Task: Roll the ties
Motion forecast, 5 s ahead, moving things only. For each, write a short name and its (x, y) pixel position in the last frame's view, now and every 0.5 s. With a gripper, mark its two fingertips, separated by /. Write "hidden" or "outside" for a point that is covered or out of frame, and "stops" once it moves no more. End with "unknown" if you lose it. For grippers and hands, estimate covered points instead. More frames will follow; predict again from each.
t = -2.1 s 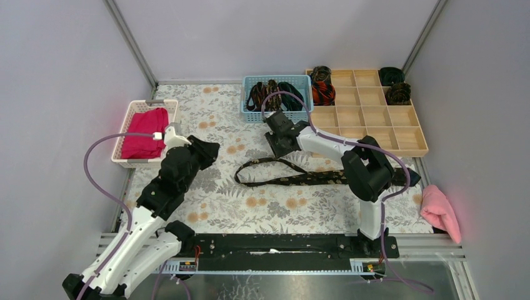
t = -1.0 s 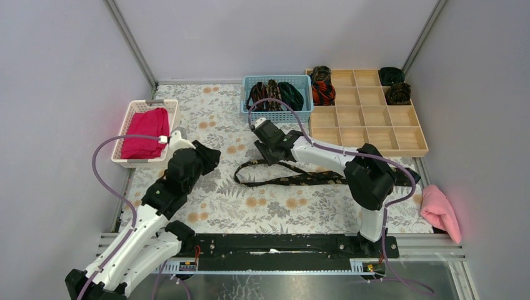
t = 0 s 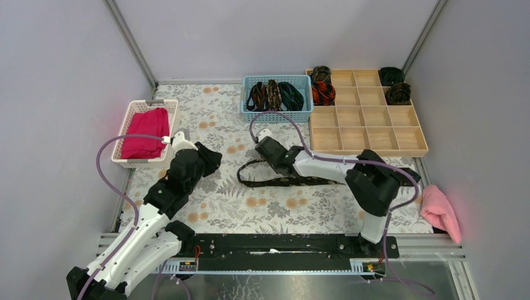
robot's left gripper: (217, 155)/(220, 153) (218, 158)/(221, 156) (217, 159)/(220, 157) (213, 159)/(216, 157) (212, 163)/(215, 162) (215, 166)/(218, 165) (215, 167)/(219, 165) (220, 167)/(223, 166) (222, 165)/(226, 164) stops
robot's right gripper: (281, 162)/(281, 162) (282, 172)/(282, 172) (286, 169)/(286, 169) (278, 177)/(278, 177) (273, 176)/(273, 176) (275, 168)/(275, 168) (277, 171)/(284, 162) (276, 174)/(287, 165) (277, 176)/(291, 167) (285, 172)/(297, 163) (276, 168)/(289, 160)

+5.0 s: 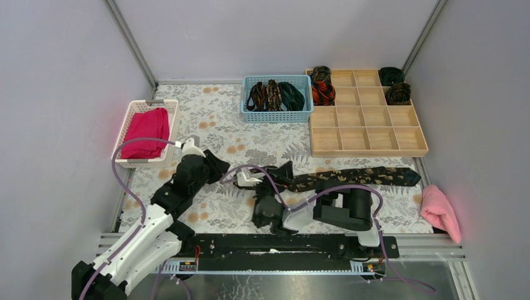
robot's left gripper: (224, 165)/(229, 163) (225, 163)/(229, 161) (225, 163)/(230, 161) (230, 162)/(235, 160) (238, 164)/(243, 162) (239, 165)/(244, 163) (243, 161)/(248, 159) (239, 164)/(244, 163) (237, 172)/(243, 170) stops
robot's right gripper: (276, 168)/(290, 160) (264, 158)/(279, 150) (260, 171)/(280, 159) (287, 158)/(311, 153) (364, 153)/(381, 162) (372, 166)/(387, 176) (374, 168)/(387, 179) (365, 163)/(377, 172) (369, 170)/(374, 174) (365, 167)/(373, 172) (364, 172)/(370, 176)

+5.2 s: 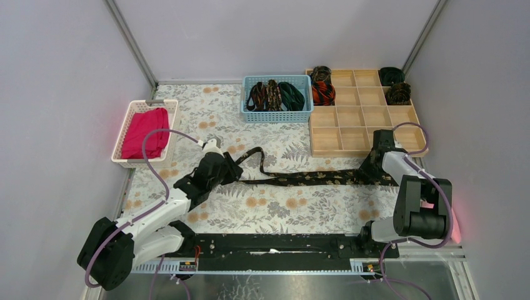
robot's left gripper: (237, 171)/(242, 169) (236, 172)/(242, 170) (236, 173)/(242, 171) (236, 173)/(242, 172) (237, 173)/(243, 171) (238, 173)/(244, 171) (238, 173)/(244, 172) (238, 176)/(243, 174) (246, 165)/(247, 164) (244, 167)/(244, 167) (250, 174)/(250, 174)
robot's right gripper: (362, 174)/(369, 178) (366, 175)/(366, 175) (374, 176)/(375, 176) (374, 177)/(375, 178) (378, 178)/(378, 178) (399, 178)/(399, 178) (410, 188)/(410, 188) (406, 174)/(414, 181) (386, 147)/(395, 156) (379, 143)/(388, 151) (373, 142)/(381, 149)

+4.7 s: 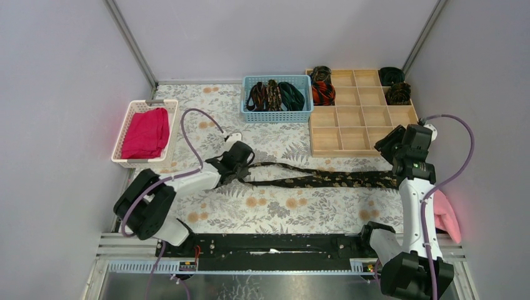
robot's left gripper: (245, 169)/(245, 169) (246, 185)/(246, 185) (247, 198)/(247, 198) (250, 196)/(250, 196) (248, 194)/(248, 194) (242, 191)/(242, 191) (232, 177)/(232, 177) (237, 175)/(237, 175) (233, 183)/(242, 182) (241, 189)/(241, 189) (235, 189)/(235, 189)
robot's right gripper: (377, 143)/(386, 151) (366, 143)/(374, 149) (335, 163)/(343, 166) (311, 186)/(311, 186) (294, 196)/(294, 196) (278, 181)/(278, 181) (284, 182)/(284, 182) (283, 175)/(283, 175) (297, 183)/(297, 183) (294, 168)/(294, 168) (290, 157)/(290, 157)

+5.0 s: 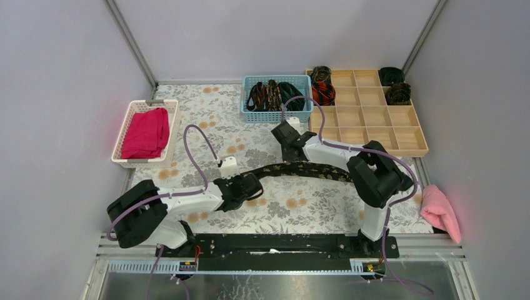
robot's left gripper: (235, 189)/(235, 189) (231, 178)/(231, 178) (234, 171)/(234, 171) (236, 171)/(236, 171) (226, 162)/(226, 162) (225, 161)/(225, 161) (228, 163)/(228, 163) (242, 151)/(242, 151) (254, 160)/(254, 160) (261, 170)/(261, 170) (261, 179)/(261, 179)
robot's right gripper: (290, 157)/(290, 157) (297, 170)/(297, 170) (301, 173)/(301, 173) (287, 155)/(287, 155) (258, 157)/(258, 157) (252, 172)/(252, 172) (252, 179)/(252, 179) (263, 189)/(263, 189) (266, 195)/(266, 195) (261, 189)/(261, 189) (262, 189)/(262, 189)

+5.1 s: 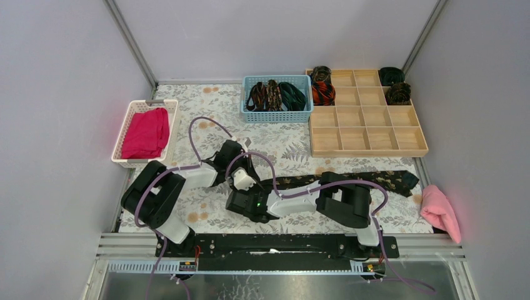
dark floral tie: (325, 181) (325, 181) (325, 181) (325, 181) (325, 181) (325, 181) (324, 180) (322, 180) (318, 180) stops
robot's left gripper: (261, 180)/(261, 180) (259, 180)/(259, 180) (265, 172)/(266, 172) (242, 173)/(242, 173) (238, 175)/(238, 175) (237, 182)/(237, 182) (236, 175)/(236, 174) (227, 146)/(231, 145) (197, 140)/(203, 136) (193, 147)/(200, 143) (192, 148)/(199, 144)
robot's right gripper: (262, 189)/(262, 189) (262, 189)/(262, 189) (264, 194)/(264, 194) (251, 201)/(251, 201) (244, 199)/(244, 199) (238, 190)/(238, 190) (243, 187)/(243, 187) (253, 199)/(260, 193) (225, 188)/(234, 180) (221, 185)/(229, 178) (228, 183)/(233, 178)

